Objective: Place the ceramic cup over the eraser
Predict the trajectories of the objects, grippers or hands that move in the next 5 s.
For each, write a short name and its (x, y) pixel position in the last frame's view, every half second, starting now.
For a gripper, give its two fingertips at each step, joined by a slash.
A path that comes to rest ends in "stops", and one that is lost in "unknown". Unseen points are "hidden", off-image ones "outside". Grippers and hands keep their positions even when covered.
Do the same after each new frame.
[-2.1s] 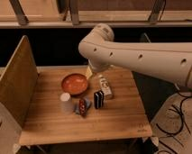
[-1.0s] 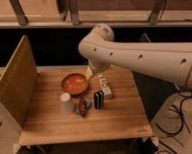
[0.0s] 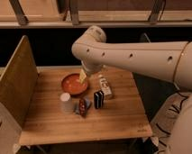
robot's right gripper: (84, 82)/(104, 71) (74, 86)/(91, 72) (71, 88)/(87, 74) (59, 97)/(73, 81) (59, 104)/(71, 88) (56, 108)/(68, 94) (56, 106)/(68, 92) (57, 105)/(69, 91) (57, 106)/(69, 92) (58, 107)/(69, 92) (59, 109)/(71, 95)

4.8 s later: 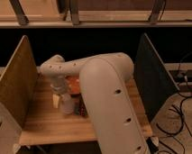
white ceramic cup: (67, 104) (68, 104) (64, 105) (57, 96) (66, 87) (76, 78) (80, 74) (82, 73) (89, 73) (92, 79) (93, 83)
robot's right gripper: (59, 109)/(70, 94) (62, 109)/(71, 98) (64, 104)/(66, 101) (58, 93)/(59, 92) (63, 79)/(64, 78) (76, 73)/(77, 72) (81, 73)/(82, 73) (82, 70)/(83, 69) (91, 69)/(92, 69) (93, 79)/(94, 78) (95, 81)/(96, 80)

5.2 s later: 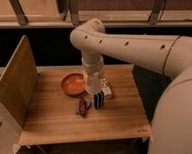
white ceramic cup: (94, 83) (95, 84) (97, 85) (96, 90) (102, 92) (100, 93) (96, 96) (96, 96) (99, 99) (101, 101) (100, 102)
robot's right gripper: (95, 81)/(96, 80) (96, 80)/(97, 80) (98, 82)/(99, 81) (98, 86)/(99, 86) (102, 88)/(103, 88) (99, 88)/(100, 88) (96, 92)/(97, 91) (95, 91)/(96, 91) (101, 96)/(102, 95) (102, 98)/(103, 97) (97, 101)/(107, 95)

